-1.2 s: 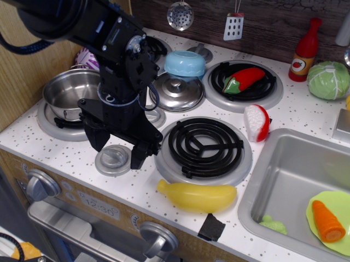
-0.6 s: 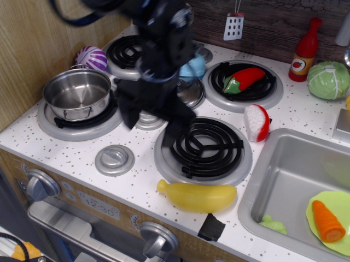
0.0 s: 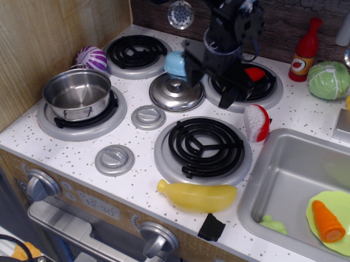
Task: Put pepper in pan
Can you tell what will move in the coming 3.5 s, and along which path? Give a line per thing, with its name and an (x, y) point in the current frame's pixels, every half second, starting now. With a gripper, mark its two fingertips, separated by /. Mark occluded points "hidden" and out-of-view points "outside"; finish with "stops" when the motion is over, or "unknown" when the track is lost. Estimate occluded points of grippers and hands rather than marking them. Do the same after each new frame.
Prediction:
red toy chili pepper: (243, 80) (243, 80) (243, 80) (227, 75) (198, 74) (150, 82) (102, 89) (64, 95)
black robot gripper: (192, 86)/(224, 108) (212, 77)/(240, 98) (218, 88)/(243, 102) (203, 85)/(226, 97) (175, 84)/(200, 95) (128, 87)/(159, 96) (81, 90)/(118, 98) (44, 92)/(85, 99)

